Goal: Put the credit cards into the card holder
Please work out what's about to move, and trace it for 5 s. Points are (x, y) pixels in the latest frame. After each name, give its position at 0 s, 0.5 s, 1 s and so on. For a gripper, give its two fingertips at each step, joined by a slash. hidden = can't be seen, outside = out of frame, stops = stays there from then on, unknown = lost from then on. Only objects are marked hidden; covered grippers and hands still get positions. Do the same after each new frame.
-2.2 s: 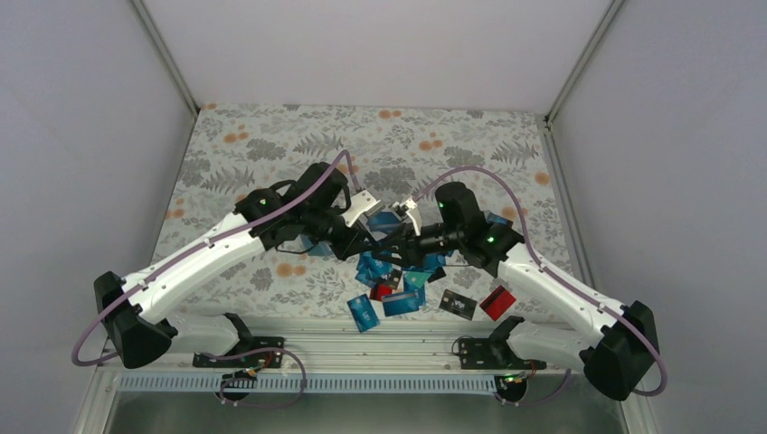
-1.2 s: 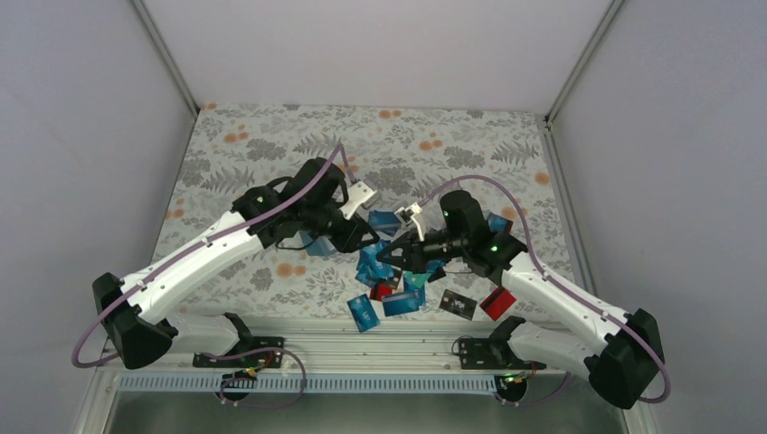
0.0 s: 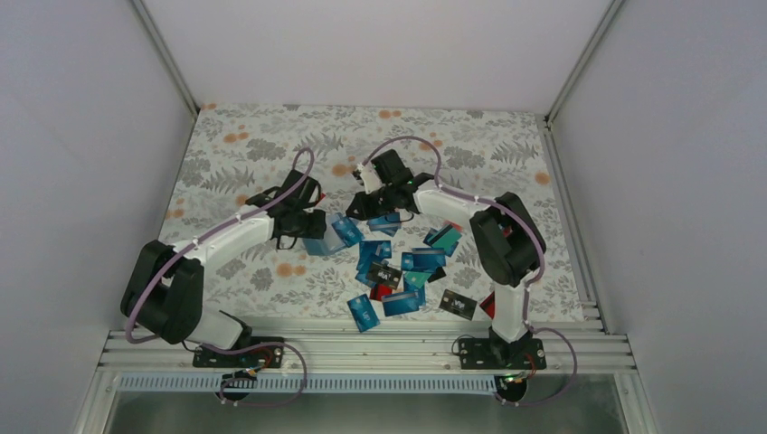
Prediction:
blue credit card: (346, 230) (350, 230) (351, 229) (352, 228) (352, 227) (351, 218) (347, 191) (345, 161) (344, 161) (328, 169) (309, 205)
robot's left gripper: (309, 226)/(325, 227) (330, 224)/(340, 225) (337, 231)/(341, 231) (340, 232)/(343, 232) (335, 233)/(339, 232) (328, 208)/(341, 206) (314, 194)/(332, 186) (328, 179)/(336, 171) (338, 169)/(340, 164) (332, 169)/(333, 169) (304, 211)/(305, 211)
robot's right gripper: (349, 213)/(350, 212) (360, 225)/(369, 225) (357, 235)/(365, 236) (358, 237)/(360, 238) (364, 235)/(365, 236) (360, 221)/(361, 222) (359, 194)/(360, 195) (361, 165)/(361, 166) (359, 166)/(359, 167) (351, 162)/(356, 173) (328, 218)/(344, 227)

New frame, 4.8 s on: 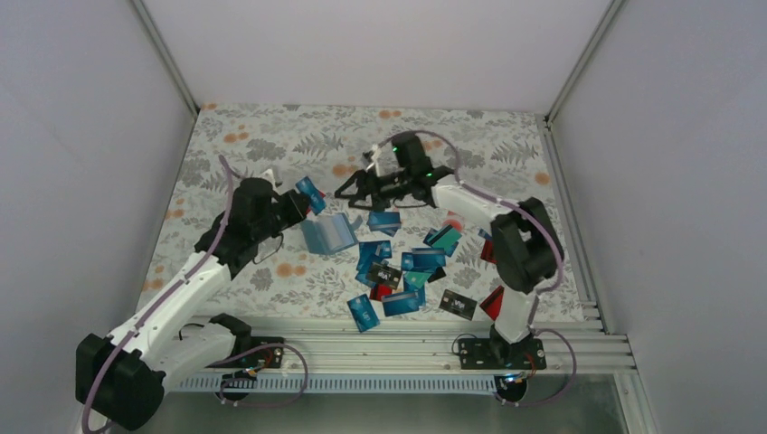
blue credit card: (310, 195) (304, 225) (304, 237) (302, 245) (292, 238) (294, 218) (301, 221) (309, 226) stops
robot's left gripper: (308, 198)/(308, 197) (300, 223)/(300, 223) (300, 234)/(300, 234) (299, 243)/(300, 242) (281, 237)/(281, 237) (289, 214)/(289, 214) (304, 223)/(305, 223) (307, 229)/(308, 228) stops
robot's right gripper: (335, 195)/(349, 205) (322, 228)/(340, 234) (319, 232)/(337, 236) (301, 238)/(317, 241) (302, 245)/(315, 248) (303, 247)/(315, 249) (303, 247)/(315, 249) (304, 242)/(317, 244) (342, 224)/(355, 226) (349, 226)/(363, 226) (355, 223)/(369, 221)

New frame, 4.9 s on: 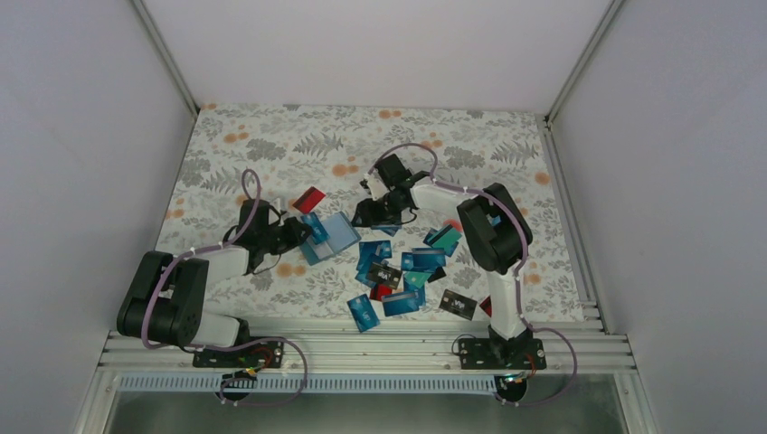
blue credit card: (314, 228) (314, 228) (315, 231) (315, 234) (319, 237) (323, 241) (326, 242) (330, 240) stops
robot's left gripper: (311, 229)/(311, 229) (312, 229)/(312, 229) (312, 232)/(313, 232) (312, 237)/(312, 236) (318, 238)/(318, 238) (322, 242)/(323, 242) (324, 245)/(324, 244) (329, 240)/(330, 239) (333, 240)/(334, 239) (334, 240)/(339, 236) (320, 246)/(335, 237)
robot's right gripper: (354, 223)/(369, 222) (353, 222)/(357, 222) (360, 231)/(362, 231) (362, 232)/(363, 232) (361, 232)/(363, 232) (361, 231)/(362, 232) stops

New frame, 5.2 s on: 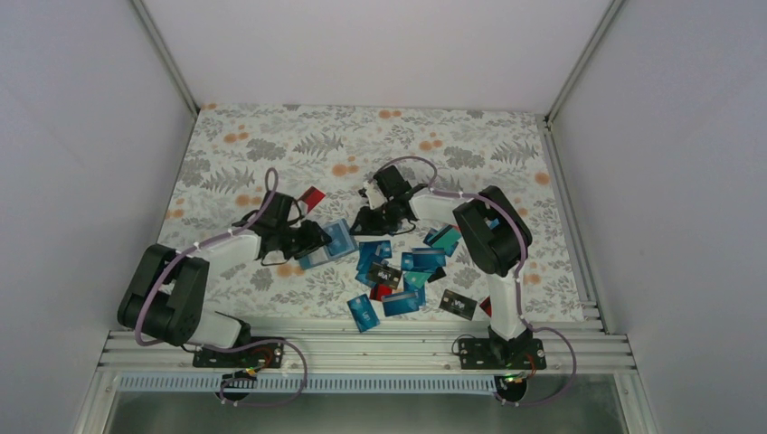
robot's left gripper: (318, 246)/(330, 239) (326, 245)/(326, 244) (329, 243)/(330, 243) (332, 241)/(332, 241) (332, 241)/(333, 241) (333, 241)/(333, 241) (333, 241)/(334, 240) (334, 240)/(334, 240) (331, 241)/(332, 241) (319, 236)/(320, 236) (291, 238)/(292, 237)
robot's right gripper: (352, 233)/(357, 233) (347, 227)/(365, 226) (349, 218)/(366, 216) (337, 231)/(352, 231) (338, 234)/(352, 234) (339, 234)/(354, 234) (341, 236)/(356, 236) (337, 238)/(352, 238) (333, 240)/(348, 239) (318, 236)/(332, 235) (299, 243)/(313, 241)

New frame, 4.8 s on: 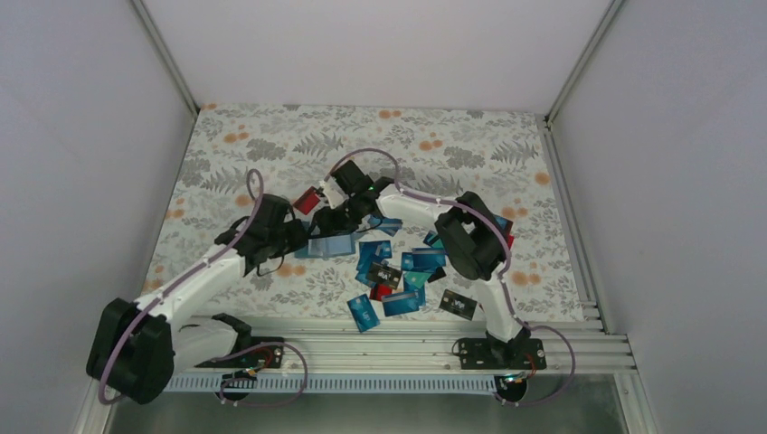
robot's left gripper: (303, 235)/(304, 235) (289, 243)/(290, 243) (292, 244)/(293, 243) (293, 241)/(293, 241) (311, 251)/(313, 250) (338, 281)/(340, 281) (352, 293)/(354, 294) (354, 298)/(355, 298) (357, 299)/(358, 299) (358, 300)/(360, 300) (353, 297)/(354, 297)
robot's right gripper: (308, 237)/(322, 235) (293, 246)/(307, 244) (294, 243)/(309, 241) (297, 238)/(312, 235) (330, 252)/(346, 248) (370, 306)/(389, 307) (371, 323)/(388, 327) (367, 325)/(381, 328) (367, 325)/(376, 328) (367, 319)/(372, 321) (366, 314)/(367, 315)

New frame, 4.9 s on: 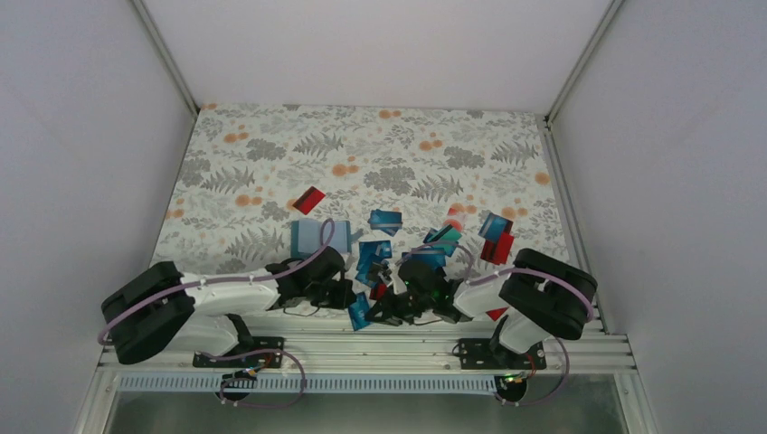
blue credit card: (360, 312) (354, 279) (349, 246) (339, 240) (333, 239) (331, 239) (327, 237) (324, 235) (319, 237) (317, 238) (312, 235)
robot's left gripper: (355, 299)/(355, 299) (334, 259)/(341, 258) (316, 239)/(330, 235) (298, 236)/(310, 231) (289, 240)/(300, 235) (288, 248)/(297, 243) stops
robot's right gripper: (366, 317)/(367, 317) (365, 291)/(366, 291) (360, 251)/(360, 251) (348, 242)/(349, 242) (344, 241)/(345, 242) (341, 239)/(342, 240) (337, 238)/(338, 239) (330, 239)/(330, 239) (325, 244)/(326, 245) stops

